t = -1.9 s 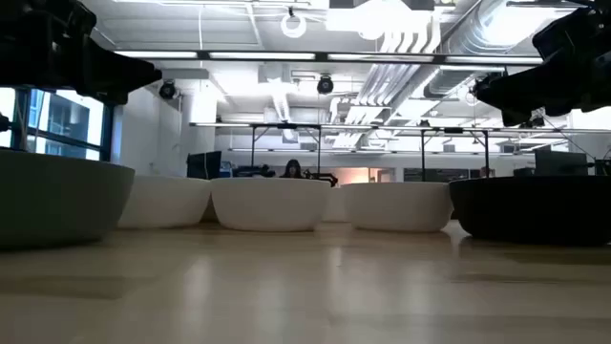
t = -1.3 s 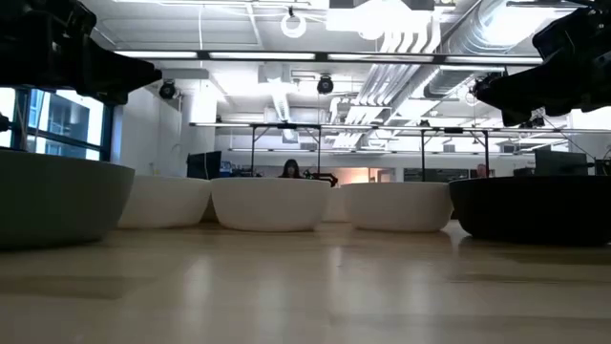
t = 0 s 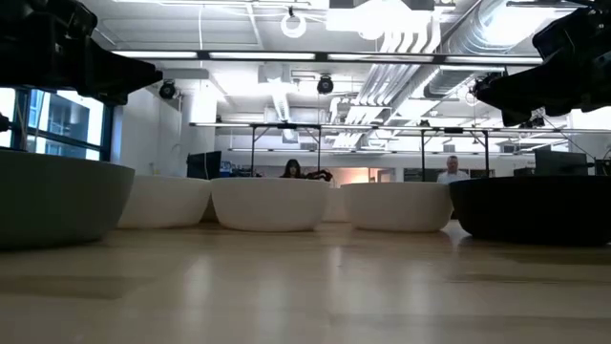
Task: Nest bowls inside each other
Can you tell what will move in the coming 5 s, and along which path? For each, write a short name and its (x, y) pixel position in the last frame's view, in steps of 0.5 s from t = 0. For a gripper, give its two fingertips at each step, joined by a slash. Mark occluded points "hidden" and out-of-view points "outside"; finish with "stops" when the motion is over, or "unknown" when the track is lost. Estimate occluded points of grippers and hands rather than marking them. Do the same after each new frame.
robot's left gripper: (162, 76)/(156, 71) (162, 75)/(156, 70) (159, 64)/(151, 56) (159, 67)/(151, 58) (159, 70)/(150, 61) (158, 80)/(150, 70) (159, 75)/(150, 65) (159, 75)/(150, 66) stops
robot's right gripper: (487, 92)/(476, 99) (487, 92)/(476, 99) (487, 92)/(476, 99) (487, 92)/(476, 99) (486, 89)/(476, 97) (487, 55)/(476, 65) (481, 3)/(474, 17) (437, 13)/(435, 22) (416, 101)/(413, 106) (401, 99)/(400, 105) (387, 101)/(391, 108)

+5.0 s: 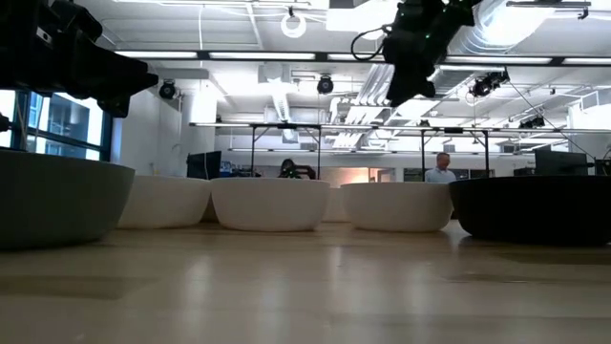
white bowl: (327, 204) (327, 204) (327, 204) (327, 204) (327, 204) (327, 204) (327, 204) (327, 204) (327, 204) (328, 203) (329, 185)
robot's right gripper: (387, 101)/(391, 108) (370, 141)/(377, 147) (361, 147)/(369, 150) (343, 144)/(350, 148) (352, 167)/(359, 169) (346, 179)/(353, 181) (346, 182)/(351, 184) (347, 195)/(353, 196) (351, 196)/(351, 196) (355, 195)/(355, 195) (349, 168)/(349, 168)

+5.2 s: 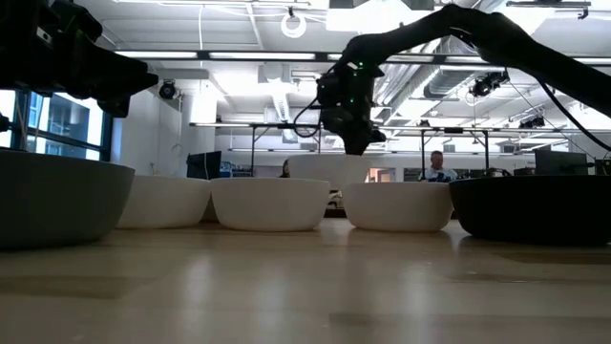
white bowl: (329, 173) (312, 159) (297, 149) (280, 150) (267, 158) (267, 169) (266, 179) (266, 186) (265, 191) stops
robot's right gripper: (350, 166)/(350, 166) (337, 160)/(337, 160) (322, 150)/(322, 150) (301, 144)/(301, 144) (299, 154)/(299, 154) (300, 171)/(300, 171) (300, 171)/(300, 171) (298, 171)/(298, 171) (301, 187)/(301, 187) (292, 173)/(296, 175) (304, 167)/(312, 170)

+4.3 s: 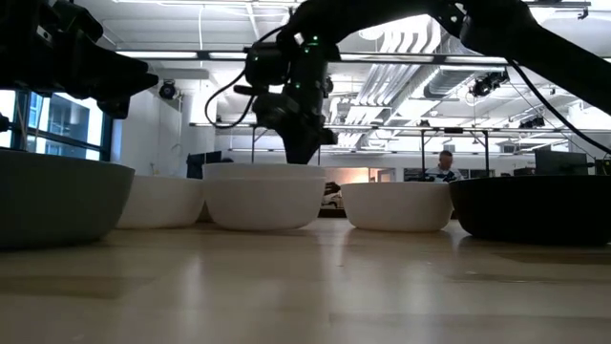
robot's left gripper: (157, 79)/(148, 70) (157, 80)/(148, 70) (166, 100)/(162, 93) (170, 98)/(173, 94) (204, 105)/(211, 102) (210, 152)/(215, 152) (201, 167)/(205, 166) (197, 183)/(201, 182) (201, 190)/(204, 190) (208, 185)/(209, 185) (207, 185)/(211, 184)
robot's right gripper: (295, 176)/(295, 177) (297, 173)/(305, 175) (298, 134)/(304, 139) (301, 43)/(304, 51) outside outside outside outside outside outside outside

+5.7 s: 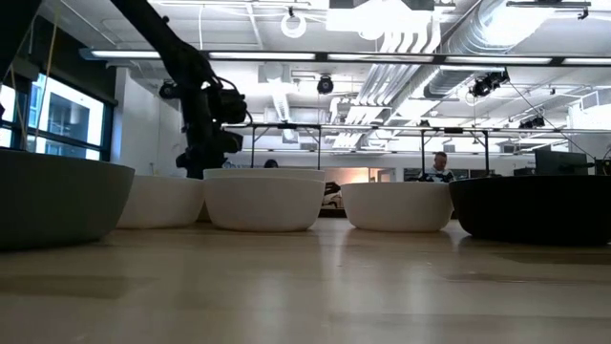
white bowl: (264, 204) (264, 204) (264, 204) (264, 204) (264, 204) (264, 204) (264, 204) (281, 193) (291, 204) stops
white bowl: (264, 195) (264, 195) (264, 195) (264, 195) (264, 195) (264, 195) (264, 195) (281, 175) (292, 187) stops
light grey bowl: (227, 204) (230, 203) (243, 177) (256, 152) (263, 144) (268, 140) (262, 167) (281, 161) (292, 177) stops
robot's left gripper: (210, 196)/(214, 195) (216, 192)/(216, 192) (228, 171)/(228, 171) (245, 147)/(245, 147) (261, 140)/(261, 140) (268, 144)/(268, 144) (261, 166)/(261, 166) (273, 185)/(273, 185) (286, 168)/(286, 168) (283, 177)/(283, 177) (283, 174)/(284, 170)

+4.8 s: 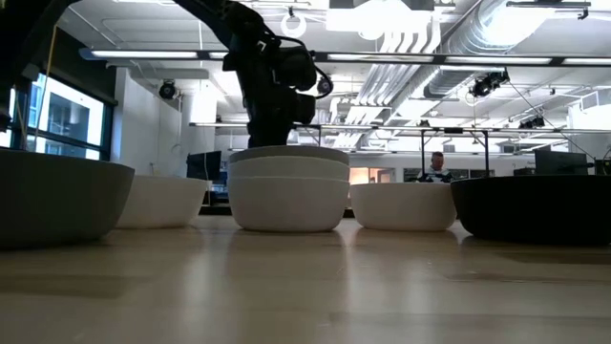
cream bowl: (152, 202) (152, 202) (152, 202) (152, 202) (154, 202) (164, 202) (170, 202) (171, 199) (188, 171) (225, 114) (265, 118)
robot's left gripper: (284, 176)/(285, 174) (267, 153)/(267, 147) (196, 163)/(188, 159) (178, 185)/(173, 182) (181, 185)/(181, 185) (182, 186)/(180, 184) (183, 191)/(181, 189) (182, 193)/(182, 193) (196, 165)/(196, 165) (231, 118)/(231, 118) (270, 124)/(270, 124)
robot's right gripper: outside outside outside/(398, 11) outside outside stops

